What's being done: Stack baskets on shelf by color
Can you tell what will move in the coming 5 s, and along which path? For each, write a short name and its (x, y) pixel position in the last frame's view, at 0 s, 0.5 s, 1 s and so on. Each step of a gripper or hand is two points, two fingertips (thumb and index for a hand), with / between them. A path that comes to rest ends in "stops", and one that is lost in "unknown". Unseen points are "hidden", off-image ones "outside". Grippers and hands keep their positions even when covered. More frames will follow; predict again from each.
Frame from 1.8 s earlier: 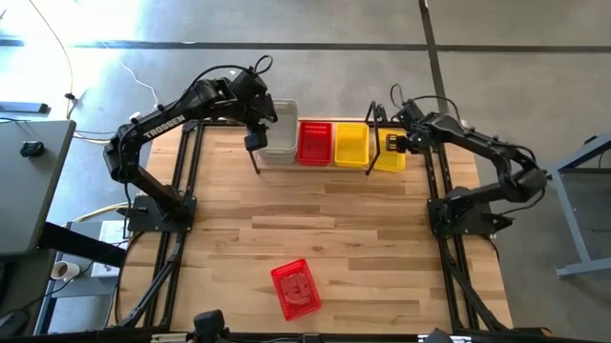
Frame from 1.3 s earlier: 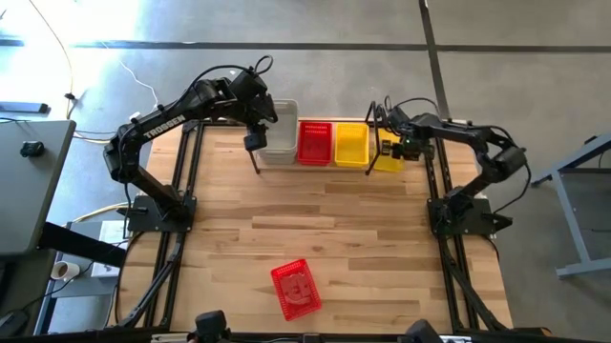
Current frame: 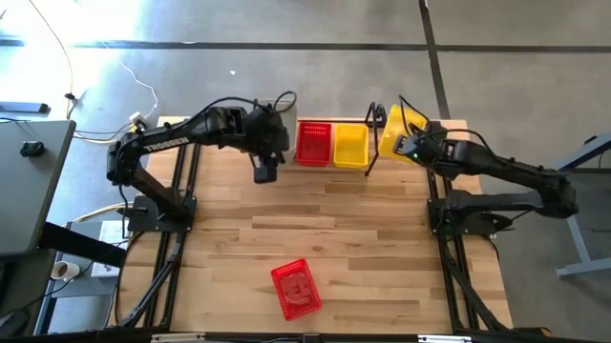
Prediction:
yellow plastic basket: (401, 134) (389, 135) (374, 142) (350, 158) (325, 174) (305, 186) (299, 189) (293, 192) stops
robot's left gripper: (282, 148)/(283, 161) (286, 173)/(287, 186) (286, 186)/(287, 199) (292, 197)/(293, 211) (307, 217)/(306, 231) (315, 220)/(314, 234) (303, 219)/(301, 232) (301, 218)/(300, 231) (302, 220)/(303, 228) (302, 223)/(305, 235) (302, 221)/(306, 232)
robot's right gripper: (411, 145)/(411, 145) (400, 144)/(400, 144) (385, 147)/(385, 147) (352, 173)/(352, 173) (332, 188)/(332, 188) (318, 193)/(318, 193) (319, 193)/(319, 193) (312, 200)/(312, 200) (311, 192)/(311, 192) (312, 193)/(312, 193) (314, 197)/(314, 197)

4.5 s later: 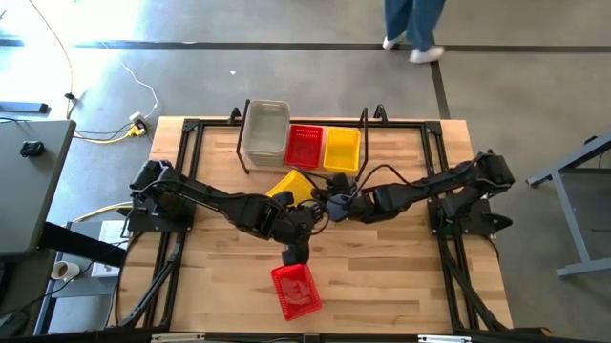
yellow plastic basket: (292, 192) (293, 195) (291, 200) (289, 202) (290, 201) (293, 203) (303, 187) (318, 162) (333, 136) (338, 133) (342, 118)
human hand: outside outside outside outside outside outside outside outside (286, 341)/(268, 326) (296, 340)/(271, 327) (302, 336)/(277, 322)
robot's left gripper: (302, 223)/(305, 235) (302, 221)/(306, 232) (300, 229)/(301, 242) (301, 232)/(301, 237) (299, 234)/(299, 235) (292, 233)/(292, 234) (299, 217)/(299, 218) (318, 186)/(317, 187) (324, 160)/(323, 161) (330, 157)/(329, 158) (337, 144)/(336, 144)
robot's right gripper: (312, 193)/(312, 193) (314, 197)/(314, 197) (309, 210)/(309, 210) (309, 209)/(309, 209) (306, 205)/(310, 203) (316, 185)/(323, 181) (340, 150)/(348, 146) (355, 133)/(364, 130) (359, 128)/(367, 126) stops

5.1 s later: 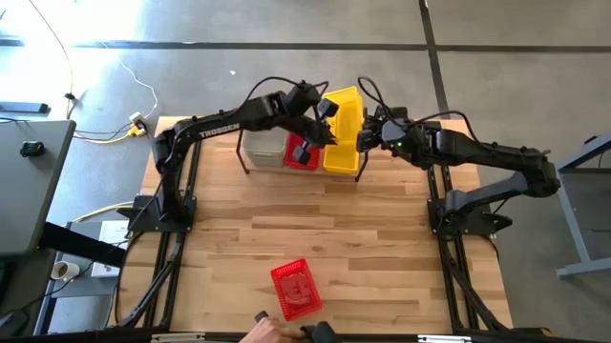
yellow plastic basket: (343, 114) (342, 129) (342, 136) (342, 138) (343, 141) (344, 144) stops
robot's left gripper: (337, 142)/(337, 143) (331, 154)/(330, 154) (332, 165)/(332, 166) (331, 167)/(331, 167) (333, 162)/(332, 163) (335, 163)/(331, 167) (334, 159)/(330, 163) (335, 161)/(332, 165) (332, 161)/(329, 164) (332, 166)/(329, 170) (318, 159)/(316, 164)
robot's right gripper: (361, 127)/(370, 125) (360, 131)/(369, 129) (361, 130)/(370, 128) (361, 129)/(370, 127) (360, 131)/(368, 129) (360, 131)/(368, 129) (359, 132)/(368, 130) (359, 132)/(368, 130) (359, 132)/(368, 130) (358, 135)/(367, 133) (354, 144)/(362, 141)

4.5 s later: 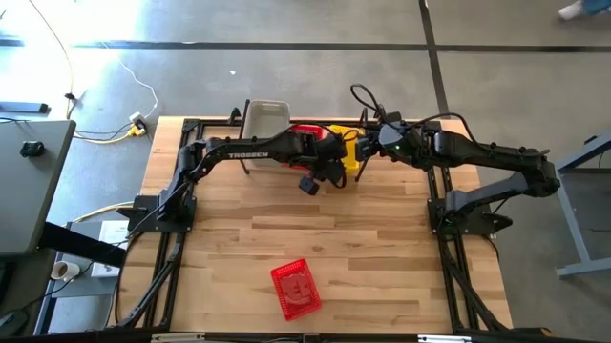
red plastic basket: (296, 290) (296, 290) (296, 290) (296, 290) (296, 290) (296, 290) (300, 289) (308, 287) (296, 260) (290, 236) (289, 216)
robot's left gripper: (332, 166)/(329, 170) (318, 159)/(316, 164) (293, 164)/(292, 170) (268, 194)/(268, 200) (245, 211)/(245, 216) (241, 218)/(242, 223) (242, 218)/(243, 223) (241, 219)/(243, 225) (240, 216)/(244, 229) (253, 229)/(254, 242) (261, 232)/(259, 245)
robot's right gripper: (358, 135)/(367, 133) (354, 144)/(362, 141) (345, 177)/(352, 174) (331, 221)/(337, 216) (312, 255)/(316, 248) (306, 267)/(311, 261) (307, 272)/(312, 266) (306, 268)/(307, 268) (298, 243)/(298, 243) (299, 215)/(299, 215) (301, 189)/(301, 189)

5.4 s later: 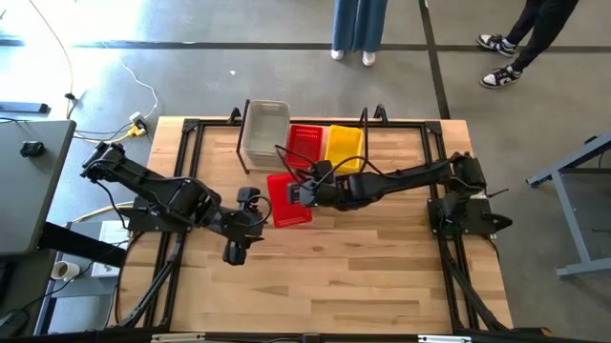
red plastic basket: (288, 199) (281, 192) (271, 190) (261, 190) (255, 183) (250, 176) (248, 183) (242, 182) (262, 184) (289, 156) (306, 137)
robot's left gripper: (267, 225)/(264, 239) (271, 216)/(268, 229) (262, 213)/(259, 225) (254, 203)/(251, 215) (246, 193)/(242, 205) (243, 191)/(242, 195) (243, 201)/(243, 201) (243, 209)/(243, 209) (264, 211)/(264, 211) (293, 183)/(293, 183) (310, 159)/(310, 159)
robot's right gripper: (302, 182)/(302, 182) (294, 176)/(294, 176) (287, 175)/(287, 175) (277, 182)/(277, 182) (273, 183)/(273, 183) (273, 182)/(273, 182) (272, 184)/(272, 184) (272, 183)/(278, 182) (285, 164)/(291, 161) (321, 137)/(327, 132) (356, 106)/(363, 101)

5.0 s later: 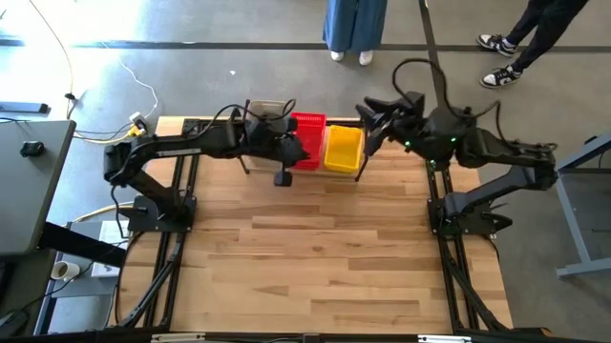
robot's left gripper: (310, 159)/(310, 159) (312, 156)/(312, 156) (310, 157)/(310, 157) (312, 158)/(312, 158) (315, 156)/(315, 157) (314, 152)/(314, 160) (311, 149)/(311, 159) (289, 152)/(290, 163) (243, 165)/(244, 176) (225, 175)/(225, 185) (231, 182)/(231, 191)
robot's right gripper: (356, 106)/(363, 101) (369, 99)/(376, 94) (369, 96)/(376, 91) (370, 96)/(376, 91) (369, 96)/(376, 91) (369, 96)/(376, 91) (369, 100)/(375, 94) (366, 102)/(373, 97) (364, 104)/(370, 99) (354, 119)/(359, 115) (387, 116)/(392, 110)

